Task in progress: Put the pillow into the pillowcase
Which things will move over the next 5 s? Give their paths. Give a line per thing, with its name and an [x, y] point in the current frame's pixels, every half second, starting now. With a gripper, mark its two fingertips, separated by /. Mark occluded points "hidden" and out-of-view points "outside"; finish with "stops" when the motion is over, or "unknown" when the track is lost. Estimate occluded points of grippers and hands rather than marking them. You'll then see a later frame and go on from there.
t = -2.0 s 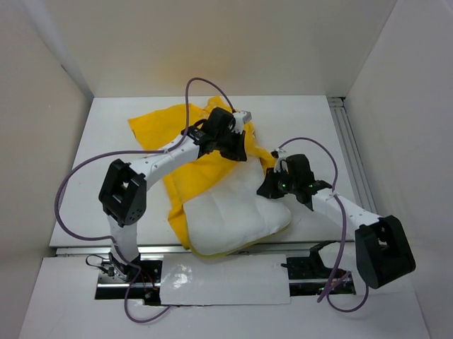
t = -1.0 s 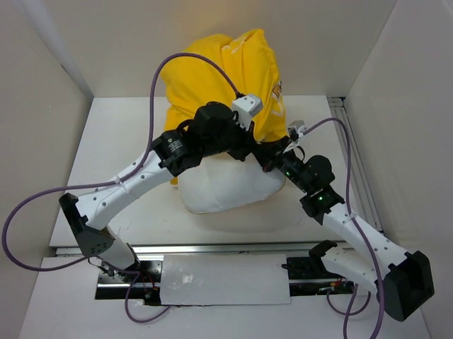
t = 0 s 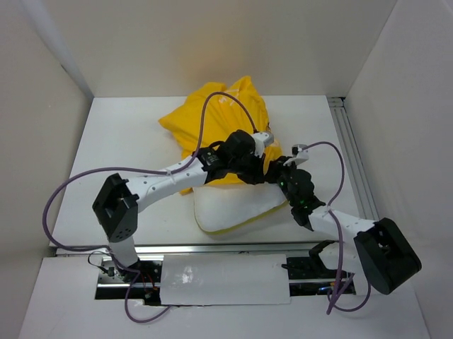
white pillow: [234, 184] [238, 184] [239, 184] [239, 184] [243, 179] [247, 173] [250, 169] [249, 164] [242, 155] [216, 165] [216, 170]
yellow pillowcase: [219, 129] [218, 130] [218, 131] [218, 131] [219, 129] [220, 127] [220, 126] [219, 126] [200, 138] [169, 152] [170, 159]
robot's left gripper: [265, 182]/[265, 182] [251, 179]/[268, 185] [188, 169]/[210, 168] [152, 191]/[171, 180] [161, 185]/[181, 179] [173, 178]/[193, 180] [188, 167]/[201, 172] [198, 166]/[198, 166] [212, 177]/[212, 177] [210, 193]/[210, 193] [209, 203]/[222, 208]
robot's right gripper: [263, 159]/[263, 159] [265, 152]/[283, 157] [248, 150]/[271, 150] [198, 195]/[219, 183] [214, 187]/[214, 187] [223, 166]/[223, 166] [225, 163]/[225, 163] [227, 157]/[227, 157] [214, 128]/[214, 128] [204, 144]/[204, 144] [197, 160]/[219, 153]

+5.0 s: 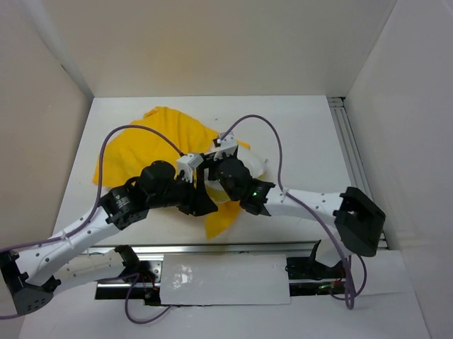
white pillow: [216, 169] [216, 176] [216, 177] [216, 176] [219, 168] [223, 153] [211, 160] [214, 150] [217, 154] [222, 158] [225, 158]
yellow pillowcase: [170, 159] [172, 171] [172, 171] [172, 170] [172, 166] [181, 153] [183, 156] [198, 142] [205, 148] [209, 155] [211, 156]
robot's left gripper: [210, 204]/[218, 207] [217, 181]/[238, 188] [199, 139]/[221, 142] [203, 137]/[205, 138] [207, 128]/[207, 128] [230, 104]/[230, 104] [234, 112]/[234, 112] [250, 127]/[250, 127] [263, 131]/[263, 131] [248, 131]/[269, 141] [188, 183]/[212, 183]
robot's right gripper: [196, 160]/[217, 153] [232, 172]/[254, 169] [260, 157]/[282, 163] [248, 161]/[267, 169] [249, 152]/[249, 152] [251, 131]/[251, 131] [226, 151]/[226, 151] [232, 133]/[233, 133] [247, 141]/[251, 141] [256, 162]/[275, 166] [239, 189]/[258, 179]

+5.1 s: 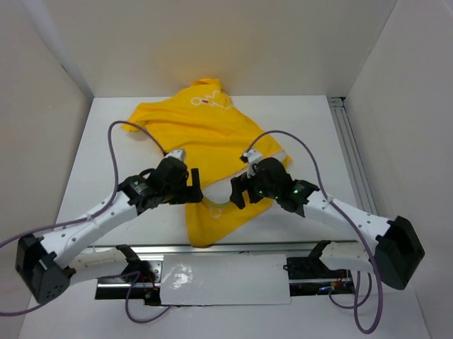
white pillow: [225, 158] [225, 158] [224, 153] [223, 151] [222, 155] [222, 156] [222, 156] [223, 156] [226, 154] [220, 145] [223, 138]
robot's left gripper: [179, 197]/[202, 195] [184, 229]/[201, 227] [210, 226]/[210, 226] [227, 230]/[227, 230] [209, 222]/[233, 228] [229, 176]/[250, 190] [232, 163]/[246, 181] [238, 167]/[250, 186] [242, 170]/[242, 170] [231, 158]/[231, 158] [237, 145]/[237, 145]
robot's right gripper: [231, 198]/[249, 186] [216, 194]/[228, 187] [210, 176]/[210, 175] [211, 173]/[213, 172] [234, 162]/[256, 159] [273, 163]/[296, 170] [285, 168]/[307, 178] [289, 173]/[310, 183] [286, 177]/[307, 186] [267, 176]/[279, 180] [245, 167]/[258, 171]

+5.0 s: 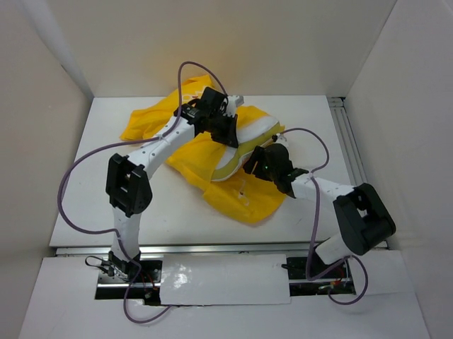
white pillow: [223, 137] [224, 135] [224, 134] [232, 133] [245, 139] [248, 150] [241, 154] [241, 154] [240, 154] [234, 153] [210, 148]
yellow pillowcase: [212, 147] [211, 145] [213, 145] [230, 151] [238, 152] [239, 153] [233, 152] [232, 152] [232, 152] [227, 152] [210, 151]
robot's left gripper: [237, 145]/[237, 145] [236, 142]/[236, 142] [232, 141]/[232, 141] [225, 134]/[225, 134] [236, 140]/[236, 140] [249, 161]/[249, 161] [250, 167]/[250, 167] [250, 168]/[250, 168] [250, 167]/[250, 167] [247, 167]/[247, 167] [218, 161]/[218, 161]
robot's right gripper: [244, 166]/[257, 171] [240, 160]/[251, 164] [243, 156]/[243, 156] [273, 168]/[273, 168] [273, 176]/[273, 176] [279, 192]/[279, 192] [279, 184]/[287, 186] [259, 180]/[277, 185] [262, 178]/[276, 185] [267, 186]/[269, 187] [245, 164]/[245, 164]

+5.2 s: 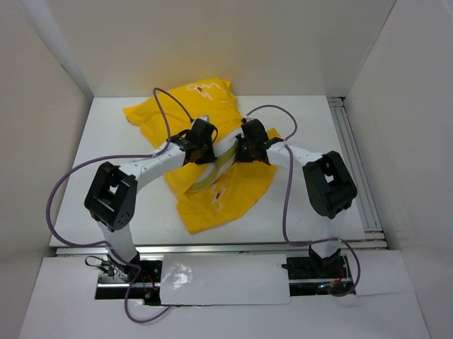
white pillow: [202, 147] [206, 160] [213, 165] [218, 168] [220, 169] [217, 169] [214, 168] [211, 169] [211, 169] [211, 165] [212, 163]
yellow pillowcase: [205, 150] [191, 166] [191, 171] [195, 173] [198, 172] [198, 170] [198, 167] [202, 169] [202, 169] [201, 164] [202, 161]
robot's left gripper: [211, 160]/[211, 160] [209, 162]/[218, 162] [235, 132]/[256, 140] [239, 146]/[254, 155] [244, 155]/[244, 155] [225, 152]/[225, 152] [224, 152]/[242, 159] [199, 165]/[220, 169] [214, 178]/[233, 184] [222, 183]/[234, 186] [235, 174]/[244, 176]
robot's right gripper: [237, 158]/[237, 158] [237, 157]/[237, 157] [251, 160]/[251, 160] [256, 160]/[256, 160] [266, 162]/[266, 162] [286, 144]/[286, 144] [268, 143]/[268, 143] [281, 159]/[293, 163] [248, 183]/[261, 182] [248, 185]/[248, 185] [247, 158]/[247, 158]

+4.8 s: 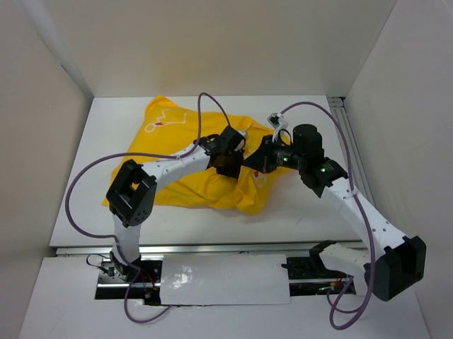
white pillow: [211, 162] [214, 165] [215, 165] [215, 165] [215, 164] [216, 168] [217, 171] [219, 171] [223, 170] [227, 171] [222, 174]
yellow pillowcase: [200, 160] [208, 164] [208, 165] [208, 165] [208, 162] [209, 167] [212, 171] [216, 171] [222, 170] [228, 171] [220, 175]
robot's left gripper: [231, 175]/[240, 177] [222, 167]/[235, 169] [218, 155]/[234, 158] [245, 166]/[252, 168] [244, 158]/[244, 158] [251, 171]/[252, 171] [223, 173]/[246, 182] [144, 147]/[166, 139] [141, 171]/[158, 163] [166, 166]/[166, 166] [140, 136]/[161, 125]
robot's right gripper: [242, 162]/[242, 162] [258, 166]/[260, 166] [265, 173]/[280, 174] [269, 164]/[283, 165] [264, 161]/[264, 161] [248, 161]/[248, 161] [271, 160]/[291, 164] [258, 159]/[277, 161] [257, 176]/[257, 176] [299, 176]/[305, 178] [303, 139]/[325, 149]

